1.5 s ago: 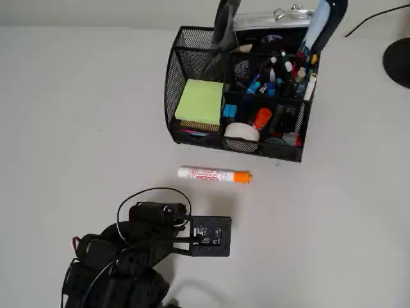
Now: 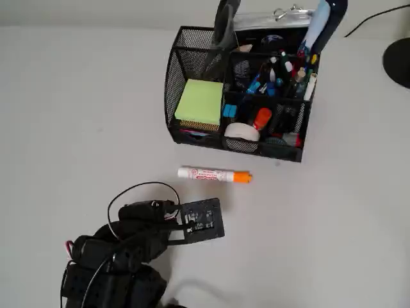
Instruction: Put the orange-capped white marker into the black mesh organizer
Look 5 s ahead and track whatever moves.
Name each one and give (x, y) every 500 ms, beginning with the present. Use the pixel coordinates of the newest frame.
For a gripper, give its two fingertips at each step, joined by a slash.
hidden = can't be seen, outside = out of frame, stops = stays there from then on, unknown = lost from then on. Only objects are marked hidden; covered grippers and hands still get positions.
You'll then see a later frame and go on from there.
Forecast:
orange-capped white marker: (215, 175) (215, 175) (215, 175) (215, 177) (217, 175) (220, 172) (222, 169) (219, 173) (216, 176) (218, 174) (216, 149)
gripper: (174, 217)/(174, 213) (189, 202)/(188, 196) (207, 189)/(213, 170) (221, 188)/(228, 170) (224, 184)/(227, 177) (225, 158)/(225, 158) (228, 166)/(235, 144) (232, 184)/(247, 163) (224, 188)/(237, 171) (227, 185)/(232, 179) (223, 161)/(227, 154)

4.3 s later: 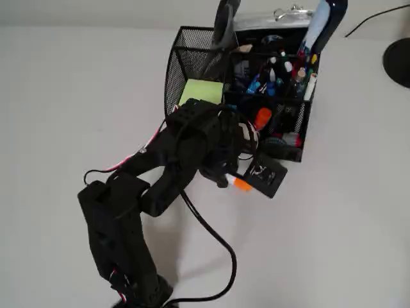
orange-capped white marker: (218, 173) (217, 162) (222, 117) (238, 55) (251, 53) (265, 52) (260, 55) (229, 154) (212, 198) (214, 199) (215, 199)
gripper: (227, 185)/(233, 177) (225, 179)/(229, 173) (229, 130)/(231, 121) (255, 56)/(252, 45) (277, 45)/(273, 36) (288, 44)/(284, 36) (282, 56)/(276, 44) (286, 56)/(285, 52) (273, 100)/(273, 84) (238, 148)/(238, 147) (193, 172)/(193, 172)

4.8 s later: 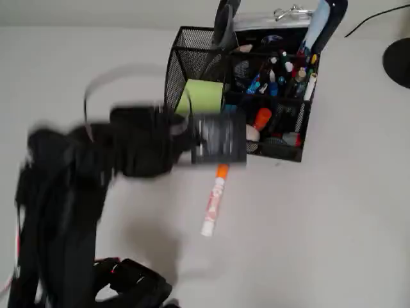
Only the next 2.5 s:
gripper: (195, 130)/(195, 130) (191, 220)/(191, 220) (196, 231)/(196, 229) stops

